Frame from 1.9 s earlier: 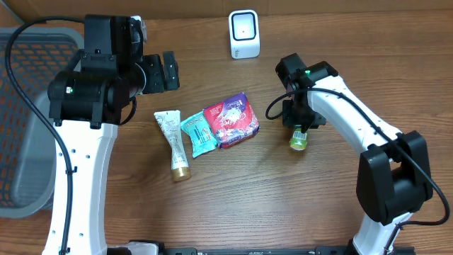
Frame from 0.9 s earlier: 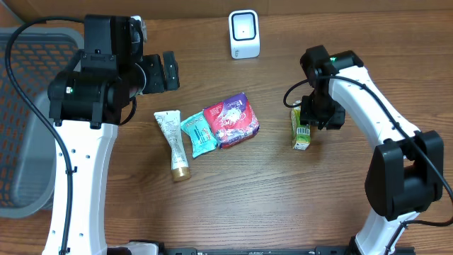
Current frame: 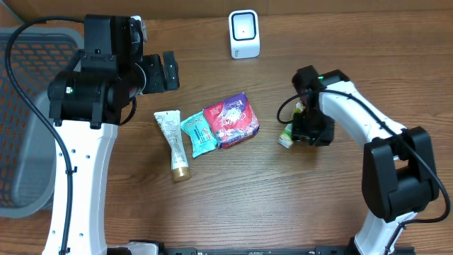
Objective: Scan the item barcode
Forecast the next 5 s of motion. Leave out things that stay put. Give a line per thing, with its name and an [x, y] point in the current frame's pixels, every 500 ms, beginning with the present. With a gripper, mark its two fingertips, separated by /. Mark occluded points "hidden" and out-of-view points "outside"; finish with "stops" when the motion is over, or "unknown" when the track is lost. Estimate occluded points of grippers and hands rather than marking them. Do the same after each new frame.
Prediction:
green snack packet: [293, 125] [290, 123] [290, 123] [290, 127] [292, 135] [292, 142] [289, 145] [291, 143] [306, 135] [307, 135] [315, 135]
robot's right gripper: [300, 143]/[317, 145] [283, 116]/[303, 116] [301, 92]/[320, 94] [304, 124]/[324, 125] [291, 141]/[311, 142] [286, 138]/[308, 132] [286, 147]/[297, 144] [294, 143]/[298, 143] [307, 122]/[311, 122] [295, 125]/[326, 131] [297, 150]/[315, 152]

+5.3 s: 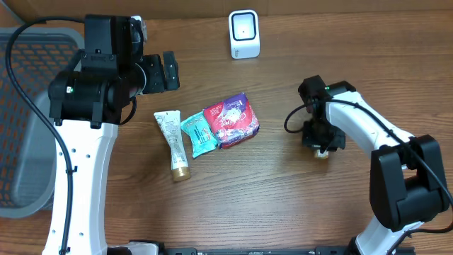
green snack packet: [320, 135] [317, 130] [319, 132] [312, 132] [311, 132] [309, 132] [300, 126] [284, 117] [269, 107] [274, 45] [273, 4]
robot's right gripper: [319, 149]/[326, 149] [322, 140]/[324, 140] [320, 148]/[330, 147] [282, 151]/[304, 148] [294, 126]/[322, 137] [291, 141]/[314, 153] [297, 142]/[317, 150] [305, 146]/[313, 149] [278, 126]/[284, 125] [275, 71]/[281, 69] [279, 19]/[284, 18]

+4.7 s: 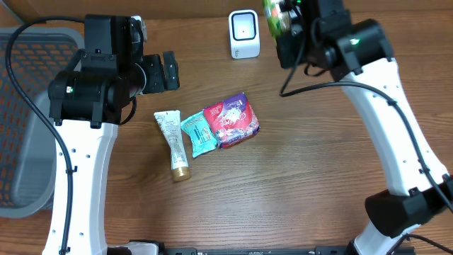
green snack packet: [277, 14] [273, 4] hidden [253, 10] [264, 16] [301, 43] [338, 70] [356, 113] [374, 111] stops
robot's right gripper: [282, 42]/[288, 41] [278, 13]/[282, 11] [273, 13]/[275, 10] [270, 27]/[272, 25] [272, 24]/[273, 21] [259, 38]/[261, 36] [345, 76]/[348, 76] [355, 125]/[357, 126] [365, 118]/[367, 120] [344, 97]/[358, 115] [256, 81]/[286, 86]

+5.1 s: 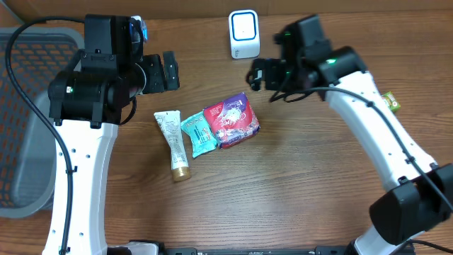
purple and red pack: [231, 120] [233, 121] [242, 122] [251, 124] [263, 122] [270, 119] [283, 128] [300, 135] [306, 135] stops
robot's right gripper: [248, 80]/[281, 82] [239, 116]/[270, 113] [238, 127]/[256, 124] [258, 131]/[258, 131] [289, 113]/[304, 116] [247, 92]/[255, 93] [254, 113]/[259, 114] [288, 131]/[293, 131] [319, 101]/[324, 103] [314, 123]/[331, 131] [311, 138]/[323, 144]

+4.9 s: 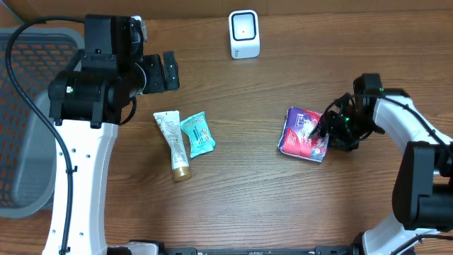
purple and red pack: [305, 135] [316, 124] [320, 122] [315, 133] [301, 135] [292, 137] [292, 137] [292, 137] [299, 147] [308, 160] [310, 164]
robot's right gripper: [311, 137]/[326, 145] [317, 142]/[319, 143] [323, 125]/[324, 125] [324, 130]/[325, 129] [289, 141]/[304, 136] [247, 127]/[265, 125] [284, 92]/[304, 94] [261, 97]/[277, 100] [270, 139]/[284, 141] [310, 115]/[326, 119] [338, 176]/[351, 184]

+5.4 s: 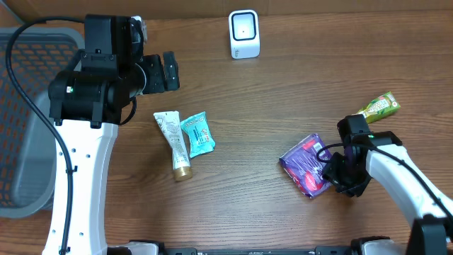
purple and red pack: [309, 166] [289, 140] [283, 135] [280, 136] [281, 128] [281, 126] [280, 125] [279, 130] [278, 103] [278, 52] [277, 21]
robot's right gripper: [328, 182]/[339, 189] [304, 131]/[320, 137] [297, 140]/[314, 153] [287, 142]/[295, 149] [291, 122]/[304, 124] [295, 116]/[319, 117] [291, 124]/[308, 125] [290, 131]/[295, 133] [298, 113]/[301, 114] [299, 63]/[301, 63] outside

